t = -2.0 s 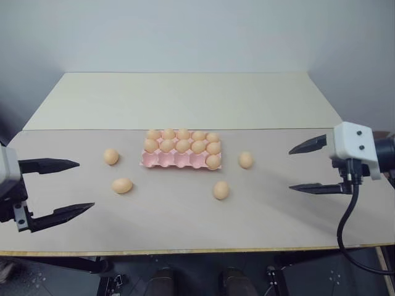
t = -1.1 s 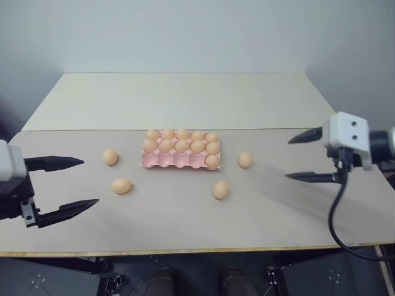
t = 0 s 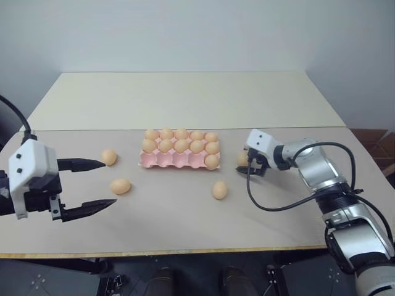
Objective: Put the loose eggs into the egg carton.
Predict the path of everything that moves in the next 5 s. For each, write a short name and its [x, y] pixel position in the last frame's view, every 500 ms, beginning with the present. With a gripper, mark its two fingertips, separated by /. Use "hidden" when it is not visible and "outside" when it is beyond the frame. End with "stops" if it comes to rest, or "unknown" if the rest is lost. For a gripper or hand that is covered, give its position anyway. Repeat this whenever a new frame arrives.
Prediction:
light brown egg: [244, 160] [244, 158] [194, 135] [195, 147] [195, 158] [195, 160] [195, 160] [196, 160] [196, 160] [194, 160] [192, 160]
light brown egg: [220, 190] [220, 190] [218, 190] [219, 190] [220, 190] [220, 190] [220, 190] [221, 190] [220, 189] [213, 182] [187, 156]
left gripper: [106, 165]/[117, 200] [104, 168]/[115, 202] [88, 186]/[101, 216] [89, 185]/[101, 216] [89, 184]/[102, 215] [93, 179]/[103, 213] [92, 175]/[103, 209] [101, 173]/[111, 207] [103, 174]/[113, 207] [97, 180]/[108, 212] [90, 191]/[101, 224]
right gripper: [243, 149]/[235, 168] [242, 151]/[236, 163] [192, 125]/[185, 142] [204, 131]/[196, 153] [216, 137]/[207, 163] [276, 160]/[273, 192] [283, 163]/[280, 196] [225, 171]/[222, 199] [216, 179]/[212, 203] [211, 175]/[206, 192] [185, 145]/[180, 164]

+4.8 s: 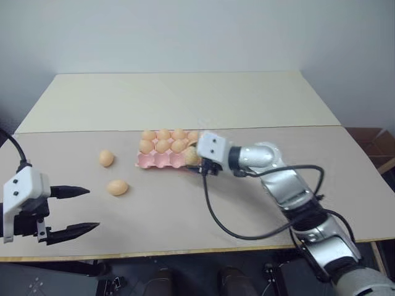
light brown egg: [192, 156] [180, 156] [176, 158] [177, 159] stops
light brown egg: [117, 187] [116, 188] [115, 188] [117, 187] [120, 186] [122, 185] [122, 185] [125, 184] [153, 156] [164, 150] [164, 159]
left gripper: [90, 191]/[100, 223] [91, 192]/[101, 224] [92, 190]/[103, 223] [90, 191]/[101, 223] [91, 183]/[106, 210] [104, 169]/[120, 191] [113, 174]/[125, 191] [124, 179]/[133, 190] [154, 151]/[161, 162] [159, 140]/[166, 153] [148, 141]/[156, 158]
right gripper: [189, 146]/[185, 166] [179, 143]/[173, 161] [179, 132]/[171, 157] [221, 141]/[215, 172] [250, 158]/[246, 189] [250, 163]/[246, 194] [252, 163]/[245, 193] [254, 161]/[244, 190] [247, 157]/[235, 187] stops

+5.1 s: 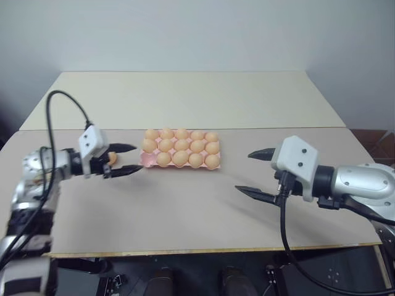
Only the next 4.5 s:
light brown egg: [109, 157] [111, 157] [113, 156] [113, 155] [112, 153] [122, 147] [145, 151] [150, 157] stops
left gripper: [137, 147]/[144, 166] [117, 149]/[132, 161] [97, 150]/[120, 155] [93, 150]/[117, 151] [100, 149]/[118, 152] [116, 144]/[131, 149] [139, 136]/[154, 146] [131, 132]/[148, 148] [93, 154]/[109, 176] [75, 164]/[92, 190]
right gripper: [248, 156]/[235, 186] [244, 156]/[233, 186] [241, 156]/[232, 187] [241, 156]/[232, 187] [243, 156]/[234, 187] [245, 156]/[235, 186] [246, 155]/[235, 185] [247, 157]/[235, 186] [257, 154]/[246, 184] [270, 150]/[261, 182]

